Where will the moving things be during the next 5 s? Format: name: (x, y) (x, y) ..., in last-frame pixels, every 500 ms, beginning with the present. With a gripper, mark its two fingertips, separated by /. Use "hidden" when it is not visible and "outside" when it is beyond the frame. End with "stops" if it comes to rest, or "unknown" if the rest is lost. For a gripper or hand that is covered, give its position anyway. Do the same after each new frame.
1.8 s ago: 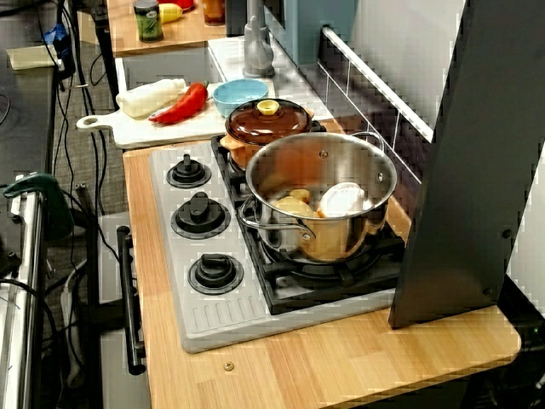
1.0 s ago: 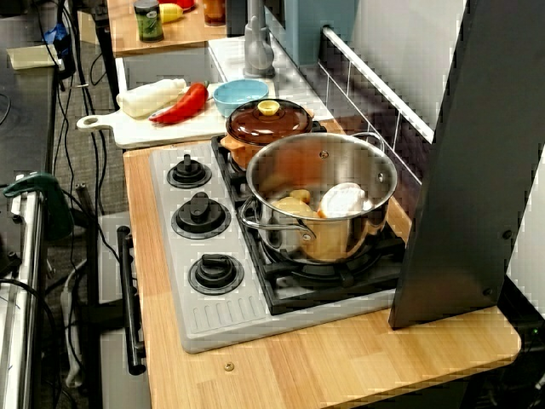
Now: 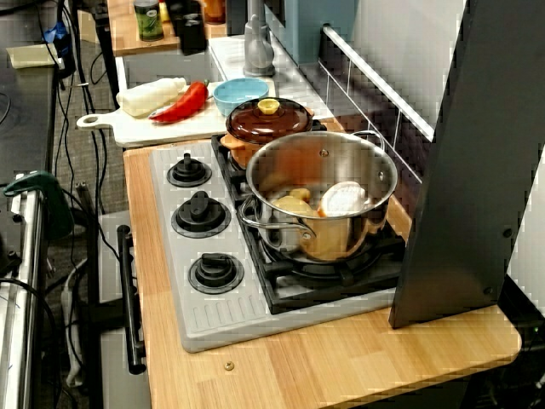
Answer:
black robot gripper: (184, 39)/(195, 54) (199, 32)/(210, 46) (204, 37)/(215, 51) (185, 47)/(201, 62) (168, 52)/(187, 65) (162, 59)/(184, 71) (156, 56)/(179, 67) (147, 49)/(171, 59) (143, 49)/(167, 58) (147, 59)/(172, 68) (156, 66)/(181, 75)

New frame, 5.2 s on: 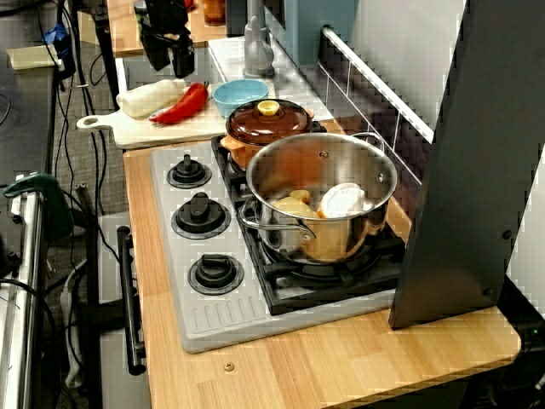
black robot gripper: (159, 69)/(184, 78) (163, 75)/(187, 83) (163, 79)/(188, 87) (163, 82)/(188, 90) (163, 82)/(188, 89) (163, 81)/(188, 88) (163, 80)/(188, 87) (162, 76)/(186, 82) (158, 70)/(181, 75) (154, 66)/(174, 72) (147, 71)/(163, 80)

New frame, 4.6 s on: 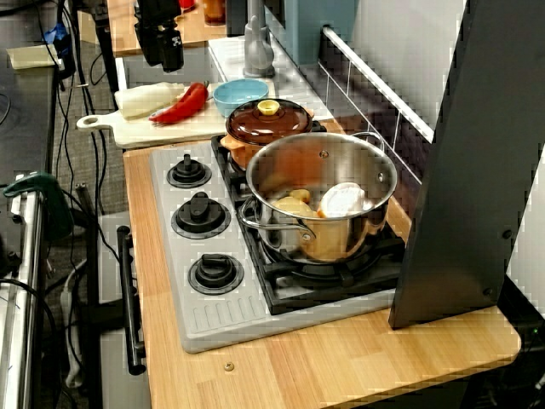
cream plastic bottle: (149, 100) (149, 100) (149, 100) (149, 100) (149, 100) (149, 100) (149, 100) (149, 100) (148, 98) (148, 93) (153, 84)
black robot gripper: (153, 65)/(173, 72) (145, 72)/(160, 82) (137, 79)/(148, 92) (131, 86)/(138, 101) (133, 90)/(140, 106) (135, 95)/(141, 111) (135, 98)/(140, 115) (138, 98)/(143, 116) (146, 95)/(151, 112) (153, 91)/(158, 107) (162, 84)/(166, 99)

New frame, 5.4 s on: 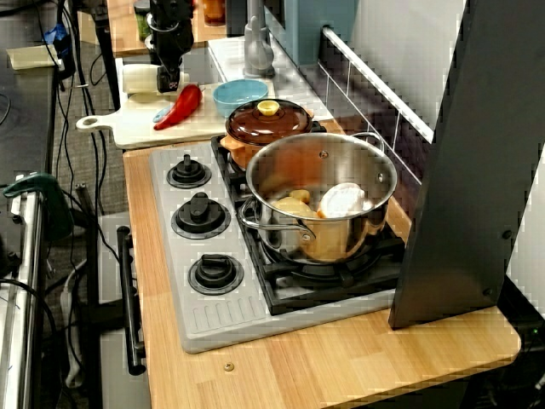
cream plastic bottle: (153, 79) (146, 78) (147, 88) (147, 97) stops
black robot gripper: (165, 78)/(168, 92) (160, 69)/(164, 82) (163, 58)/(169, 69) (164, 49)/(172, 60) (159, 46)/(170, 57) (155, 46)/(170, 59) (152, 47)/(172, 60) (153, 51)/(177, 61) (155, 58)/(182, 65) (156, 64)/(188, 68) (158, 70)/(192, 73)

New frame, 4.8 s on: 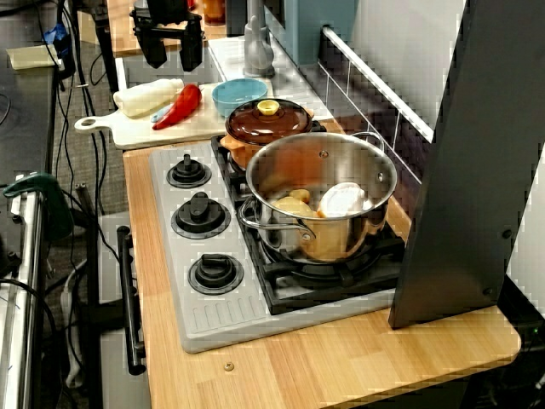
red chili pepper: (181, 107) (181, 107) (181, 107) (180, 108) (178, 108) (177, 109) (175, 103) (175, 96) (179, 78) (182, 59) (199, 54)
black robot gripper: (157, 67)/(191, 71) (161, 73)/(195, 76) (168, 88)/(202, 91) (171, 94)/(203, 97) (171, 98)/(198, 101) (170, 102)/(192, 106) (170, 97)/(191, 101) (170, 90)/(192, 93) (172, 71)/(195, 74) (174, 53)/(199, 54) (190, 47)/(215, 48)

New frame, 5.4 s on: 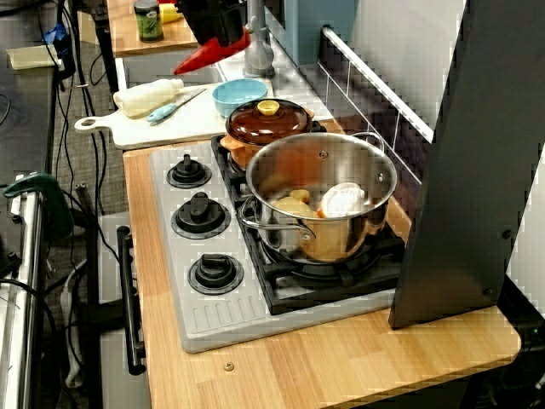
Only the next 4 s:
red chili pepper: (215, 52) (241, 85) (268, 123) (300, 158) (325, 190) (342, 216) stops
black robot gripper: (205, 44)/(231, 45) (232, 76)/(259, 80) (258, 112)/(287, 119) (292, 146)/(323, 158) (300, 148)/(337, 161) (299, 145)/(340, 159) (294, 146)/(334, 162) stops

